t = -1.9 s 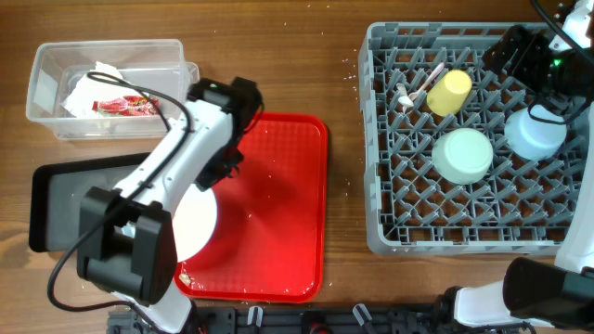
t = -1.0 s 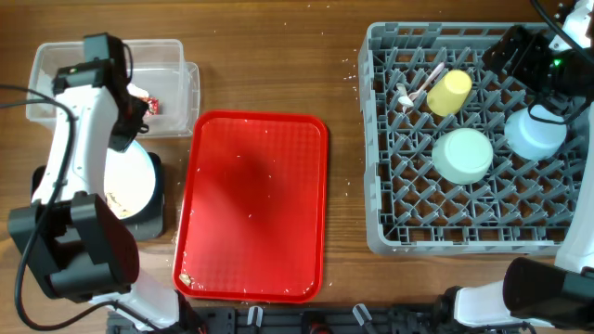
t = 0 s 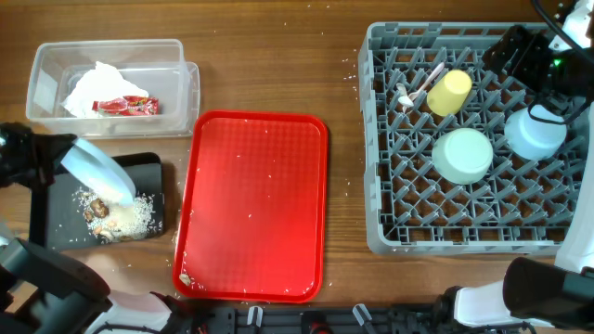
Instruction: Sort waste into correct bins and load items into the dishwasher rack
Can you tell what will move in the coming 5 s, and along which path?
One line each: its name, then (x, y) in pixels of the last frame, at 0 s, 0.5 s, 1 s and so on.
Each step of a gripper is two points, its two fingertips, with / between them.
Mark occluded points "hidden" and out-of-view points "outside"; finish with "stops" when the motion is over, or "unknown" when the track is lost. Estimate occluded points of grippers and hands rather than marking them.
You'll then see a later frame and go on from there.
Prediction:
light blue plate: (97, 171) (104, 167) (96, 171) (100, 173) (105, 175) (173, 181) (258, 189) (261, 193) (261, 194) (261, 195) (295, 148)
robot's left gripper: (78, 138)/(78, 138) (79, 137)/(79, 137) (70, 146)/(70, 146) (73, 149)/(73, 149) (78, 152)/(78, 152) (194, 145)/(194, 145) (299, 165)/(299, 165) (277, 183)/(297, 175) (102, 185)/(130, 135) (49, 224)/(65, 167) (38, 229)/(54, 172)
robot's right gripper: (484, 56)/(528, 84) (484, 56)/(528, 85) (484, 56)/(528, 84) (484, 56)/(528, 84) (484, 56)/(528, 84) (484, 56)/(528, 85) (484, 56)/(528, 85) (484, 56)/(528, 84) (337, 99)/(388, 102) (279, 171)/(304, 159) (293, 170)/(293, 170)

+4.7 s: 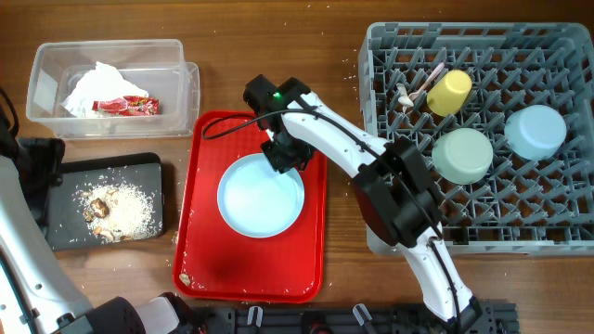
light blue plate: (261, 195) (317, 118) (388, 89) (463, 72) (521, 66) stops
robot's right gripper: (285, 170)/(296, 164) (329, 131)/(330, 130) (533, 55)/(533, 55) (592, 59)/(592, 60) (535, 58)/(575, 76) (462, 113)/(515, 132) (426, 174)/(469, 195) (425, 149)/(472, 151) (407, 172)/(452, 155) (418, 172)/(464, 164) (418, 173)/(468, 166)

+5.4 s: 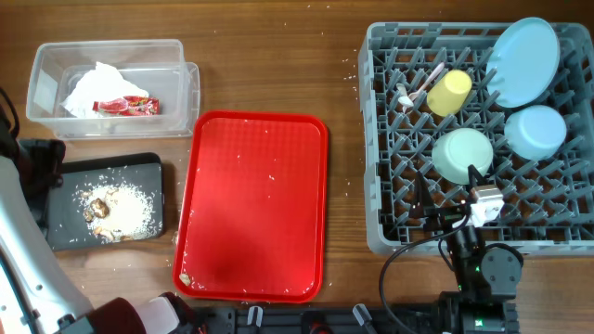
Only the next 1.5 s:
robot's left gripper: (38, 230)/(54, 173) (120, 211)/(145, 169) (145, 210)/(176, 183) (160, 178)/(204, 176)

